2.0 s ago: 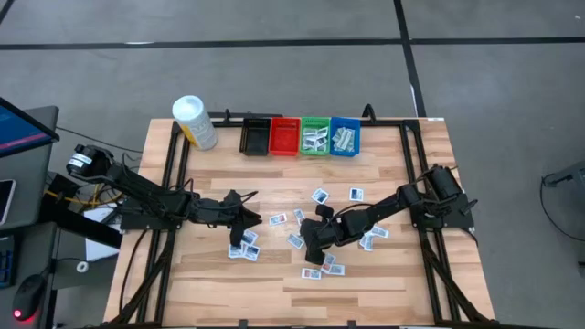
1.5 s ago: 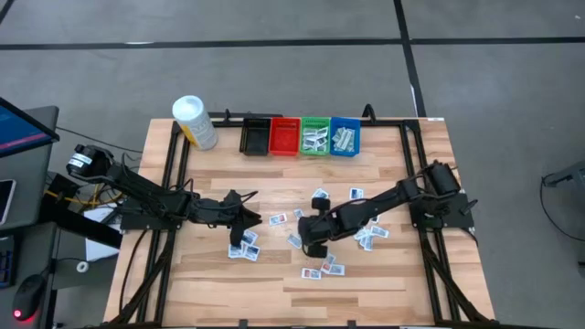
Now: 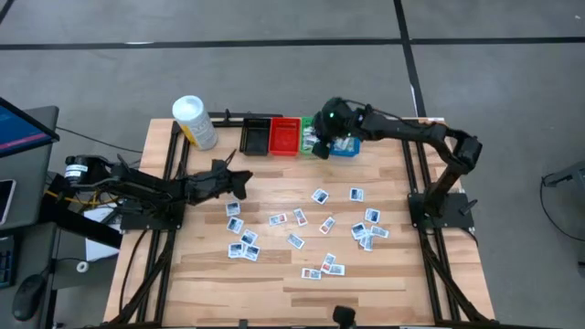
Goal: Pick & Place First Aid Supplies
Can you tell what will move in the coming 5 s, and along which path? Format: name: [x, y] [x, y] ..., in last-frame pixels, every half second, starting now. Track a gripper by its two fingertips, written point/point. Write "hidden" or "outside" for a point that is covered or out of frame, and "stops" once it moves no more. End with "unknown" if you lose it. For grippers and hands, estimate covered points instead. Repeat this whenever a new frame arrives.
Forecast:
robot's left gripper: [251, 172]/[253, 174] [249, 168]/[252, 170] [251, 168]/[253, 170] [255, 179]/[257, 181] [257, 187]/[258, 191] [255, 207]/[255, 211] [256, 212]/[256, 215] [261, 193]/[261, 196] [278, 189]/[279, 192] [292, 190]/[293, 194] [274, 187]/[275, 191]
robot's right gripper: [312, 134]/[312, 133] [314, 134]/[314, 134] [312, 136]/[315, 130] [306, 144]/[308, 139] [307, 144]/[309, 138] [324, 187]/[327, 180] [347, 207]/[351, 200] [369, 197]/[373, 191] [364, 198]/[366, 192] [357, 196]/[357, 190] [348, 192]/[349, 186]

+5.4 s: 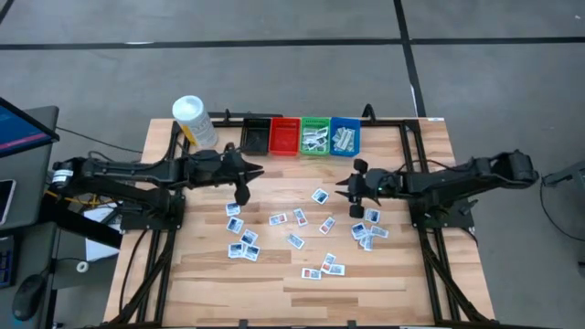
blue and white wipe packet: [320, 196] [320, 196] [320, 196] [322, 196] [319, 193] [309, 184] [300, 175] [290, 173] [285, 174] stops
robot's left gripper: [262, 167]/[264, 171] [259, 170]/[260, 173] [259, 168]/[260, 171] [259, 168]/[260, 171] [259, 162]/[260, 165] [265, 153]/[266, 157] [279, 161]/[279, 166] stops
robot's right gripper: [335, 191]/[336, 185] [323, 201]/[323, 195] [322, 211]/[321, 205] [322, 208]/[322, 206] [320, 193]/[320, 193] [311, 172]/[311, 172] [304, 170]/[304, 170] [293, 173]/[293, 173] stops

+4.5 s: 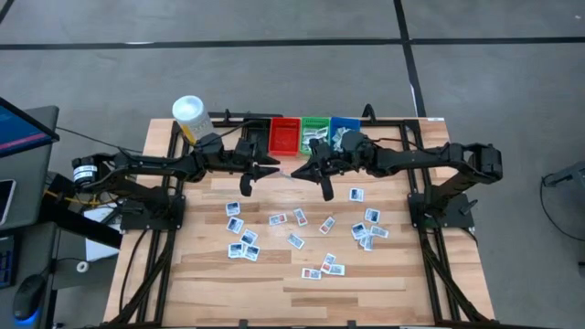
blue and white wipe packet: [286, 176] [286, 176] [285, 176] [285, 176] [284, 173] [284, 169] [284, 166] [284, 160] [283, 150] [274, 152] [263, 164]
robot's left gripper: [280, 163]/[279, 169] [280, 163]/[279, 169] [279, 166]/[278, 172] [279, 167]/[277, 177] [279, 164]/[278, 173] [280, 164]/[278, 172] [280, 160]/[279, 163] [280, 162]/[280, 162] [278, 150]/[278, 150] [279, 133]/[279, 134] [281, 128]/[281, 128]
robot's right gripper: [291, 175]/[291, 175] [291, 175]/[291, 175] [291, 176]/[291, 176] [291, 175]/[291, 175] [291, 172]/[291, 172] [290, 164]/[290, 164] [289, 163]/[289, 163] [289, 162]/[289, 162] [304, 180]/[306, 174] [313, 191]/[315, 186] [315, 194]/[317, 189]

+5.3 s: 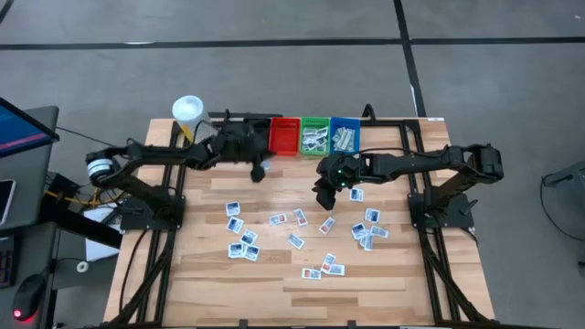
blue and white wipe packet: [263, 164] [263, 164] [263, 164] [263, 164] [263, 164] [263, 164] [265, 166] [271, 177] [278, 199] stops
robot's left gripper: [276, 153]/[276, 154] [261, 173]/[262, 176] [260, 170]/[261, 173] [262, 169]/[263, 171] [262, 166]/[263, 169] [262, 166]/[263, 169] [262, 168]/[263, 171] [269, 184]/[270, 186] [278, 201]/[278, 203] [278, 200]/[278, 205] [274, 202]/[274, 208]

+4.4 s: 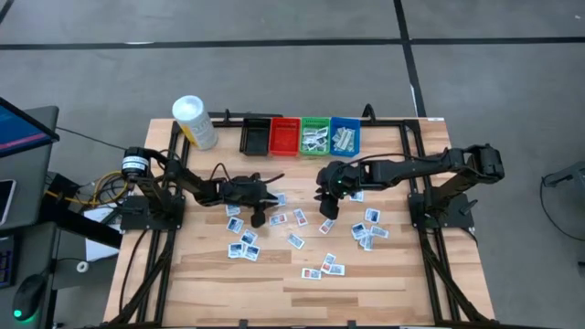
blue and white wipe packet: [278, 199] [276, 197] [275, 195] [272, 189] [267, 179] [259, 175] [248, 178] [248, 175] [253, 163] [273, 137] [282, 114]
robot's left gripper: [278, 200]/[279, 204] [274, 201]/[275, 208] [272, 203]/[272, 203] [282, 197]/[282, 197] [280, 176]/[280, 176] [258, 179]/[258, 179] [247, 185]/[247, 185] [247, 181]/[247, 181] [252, 170]/[252, 170] [272, 144]/[272, 144] [283, 115]/[283, 115]
robot's right gripper: [315, 198]/[316, 192] [315, 198]/[316, 192] [315, 198]/[316, 192] [315, 198]/[316, 192] [315, 197]/[316, 192] [309, 189]/[311, 184] [309, 185]/[311, 180] [309, 181]/[311, 176] [310, 172]/[312, 167] [313, 164]/[316, 159] [317, 159]/[320, 155]

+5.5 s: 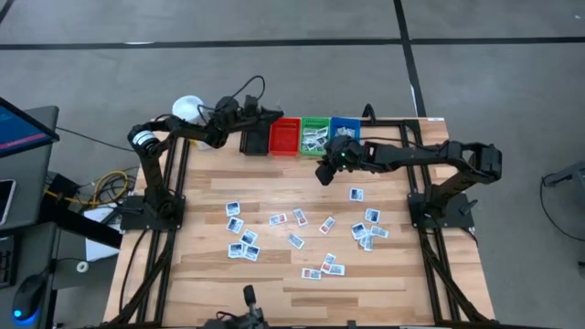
blue and white wipe packet: [281, 111] [288, 125] [286, 148] stops
robot's left gripper: [283, 114]/[284, 114] [289, 129]/[289, 130] [285, 126]/[288, 130] [276, 134]/[278, 138] [262, 160]/[263, 165] [262, 166]/[263, 171] stops
robot's right gripper: [318, 161]/[322, 157] [318, 164]/[322, 160] [317, 171]/[321, 167] [329, 189]/[332, 184] [351, 201]/[353, 195] [354, 199]/[356, 193] [353, 200]/[354, 195] [341, 188]/[343, 182] [356, 179]/[359, 175] [357, 192]/[360, 187] [357, 198]/[359, 192]

